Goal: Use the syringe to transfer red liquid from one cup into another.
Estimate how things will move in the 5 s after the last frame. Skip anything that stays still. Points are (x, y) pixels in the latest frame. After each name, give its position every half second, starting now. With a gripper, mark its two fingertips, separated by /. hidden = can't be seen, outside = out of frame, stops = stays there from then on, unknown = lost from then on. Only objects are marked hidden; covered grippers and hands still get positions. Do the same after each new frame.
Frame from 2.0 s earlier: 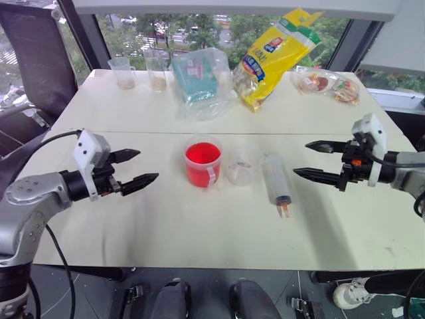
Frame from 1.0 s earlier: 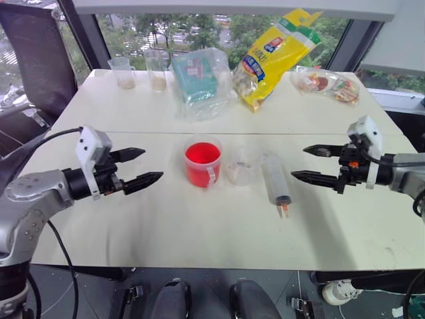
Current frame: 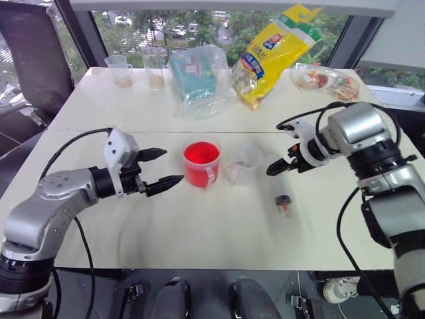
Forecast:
clear plastic syringe: (276, 179) (276, 179) (289, 173) (249, 65) (201, 101) (194, 125) (196, 130) (200, 130) (200, 129) (201, 127) (201, 124)
left gripper: (167, 152)/(185, 176) (167, 153)/(185, 177) (162, 143)/(180, 167) (155, 132)/(173, 158) (153, 118)/(171, 144) (175, 101)/(189, 131) (192, 104)/(203, 129) (205, 106)/(214, 122) (206, 104)/(210, 108) (207, 100)/(211, 103) (207, 94)/(211, 98)
right gripper: (277, 163)/(266, 173) (272, 167)/(262, 176) (282, 163)/(276, 172) (250, 55)/(234, 63) (203, 92)/(185, 105) (198, 118)/(182, 132) (198, 122)/(184, 136) (201, 122)/(187, 136) (202, 120)/(188, 134) stops

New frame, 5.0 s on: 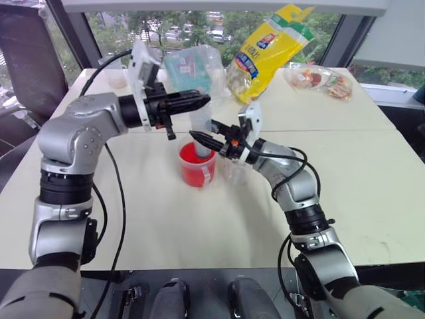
clear plastic syringe: (201, 124) (198, 124) (201, 97) (251, 70) (246, 117) (244, 118) (244, 120) (242, 122) (243, 126) (254, 111) (265, 97)
left gripper: (207, 94)/(211, 98) (201, 90)/(211, 109) (174, 100)/(189, 125) (175, 86)/(191, 110) (203, 57)/(221, 80) (232, 62)/(248, 85) (247, 78)/(248, 84) (244, 82)/(246, 88) (244, 89)/(246, 96) (227, 95)/(233, 108) (209, 102)/(220, 121)
right gripper: (203, 118)/(189, 132) (200, 118)/(185, 132) (203, 91)/(186, 105) (254, 65)/(234, 77) (248, 108)/(232, 120) (247, 109)/(230, 120) (247, 112)/(230, 124) (245, 114)/(228, 125) (246, 115)/(230, 126) (256, 100)/(241, 110) (267, 85)/(252, 94)

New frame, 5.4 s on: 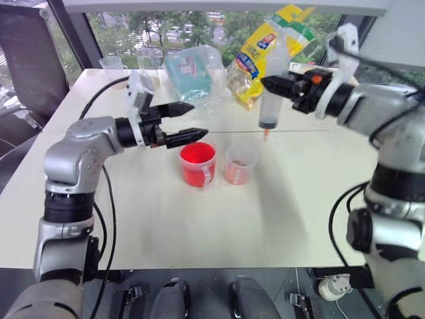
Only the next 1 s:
clear plastic syringe: (274, 85) (288, 125) (288, 164)
left gripper: (195, 107)/(209, 131) (193, 117)/(208, 143) (190, 125)/(206, 151)
right gripper: (276, 72)/(260, 80) (285, 112)/(272, 119) (280, 150)/(268, 158)

